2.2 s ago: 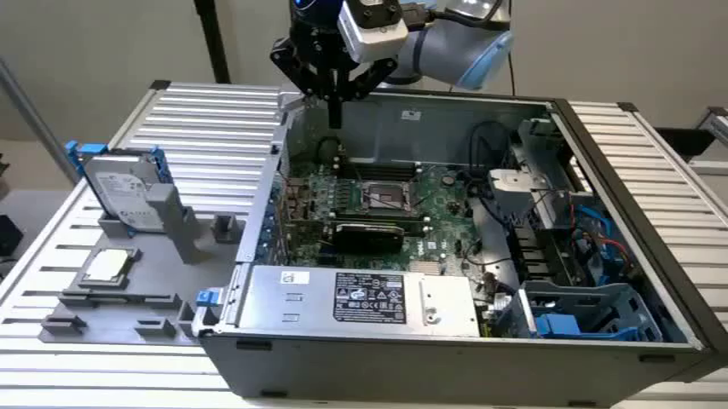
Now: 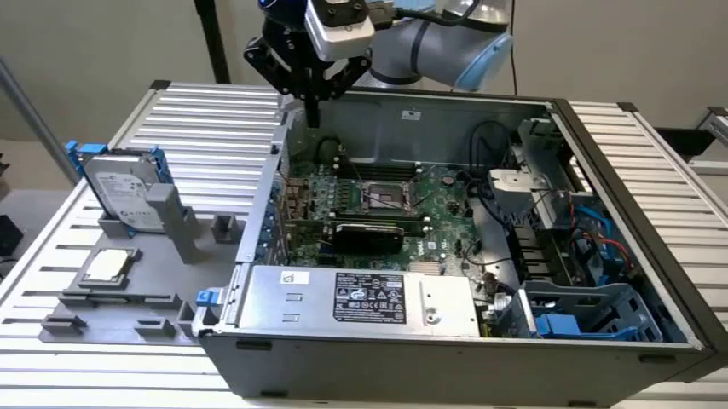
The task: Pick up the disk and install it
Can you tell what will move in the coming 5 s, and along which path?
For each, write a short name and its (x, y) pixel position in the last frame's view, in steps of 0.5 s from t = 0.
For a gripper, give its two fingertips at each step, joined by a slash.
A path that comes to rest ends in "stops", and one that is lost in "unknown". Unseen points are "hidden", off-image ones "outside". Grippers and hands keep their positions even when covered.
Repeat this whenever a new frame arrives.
gripper: (313, 124)/(313, 124) (294, 124)/(294, 124) (274, 124)/(274, 124) (255, 124)/(255, 124) (236, 124)/(236, 124) (216, 124)/(216, 124) (197, 124)/(197, 124) (178, 124)/(178, 124) (159, 125)/(159, 125) (141, 127)/(141, 127) (124, 128)/(124, 128)

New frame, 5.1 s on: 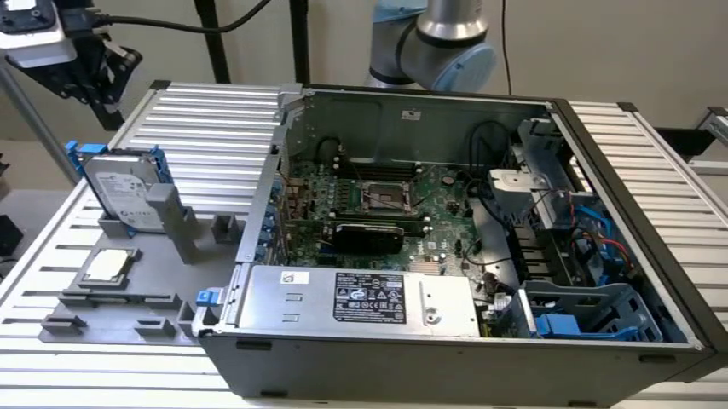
gripper: (120, 129)/(120, 129) (102, 130)/(102, 130) (89, 130)/(89, 130) stops

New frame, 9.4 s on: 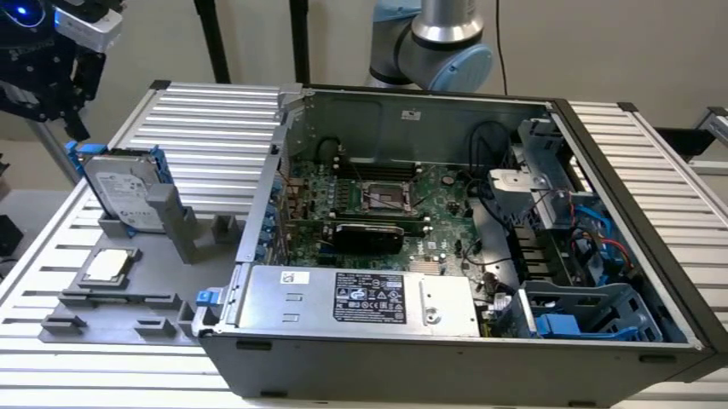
gripper: (85, 139)/(85, 139) (85, 140)/(85, 140) (86, 141)/(86, 141) (86, 143)/(86, 143) (86, 144)/(86, 144) (86, 144)/(86, 144) (88, 142)/(88, 142) (91, 140)/(91, 140) (90, 139)/(90, 139) (97, 112)/(61, 154) (99, 113)/(63, 155)

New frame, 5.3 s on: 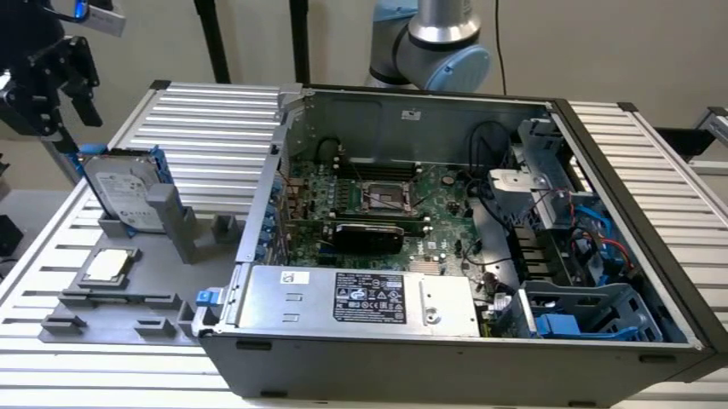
gripper: (100, 114)/(65, 156) (104, 118)/(69, 160) (108, 124)/(74, 166) (112, 129)/(79, 171) (115, 135)/(83, 177) (117, 140)/(86, 182) (120, 145)/(90, 187) stops

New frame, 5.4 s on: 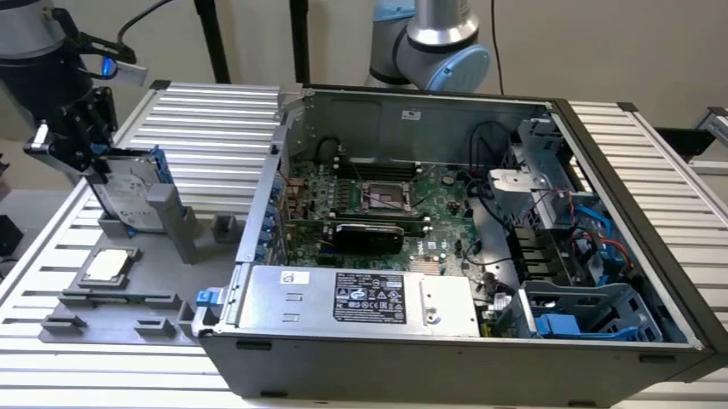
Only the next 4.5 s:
hard disk in blue caddy: (127, 189) (127, 189) (127, 189) (127, 189) (127, 189) (126, 190) (126, 189) (123, 182) (118, 171) (115, 165)
gripper: (121, 148)/(91, 191) (111, 175)/(111, 175) (111, 175)/(111, 175) (110, 177)/(110, 177) (109, 179)/(109, 179) (109, 179)/(109, 179) (109, 178)/(109, 178) (104, 171)/(104, 171) (96, 159)/(96, 159) (88, 145)/(88, 145)

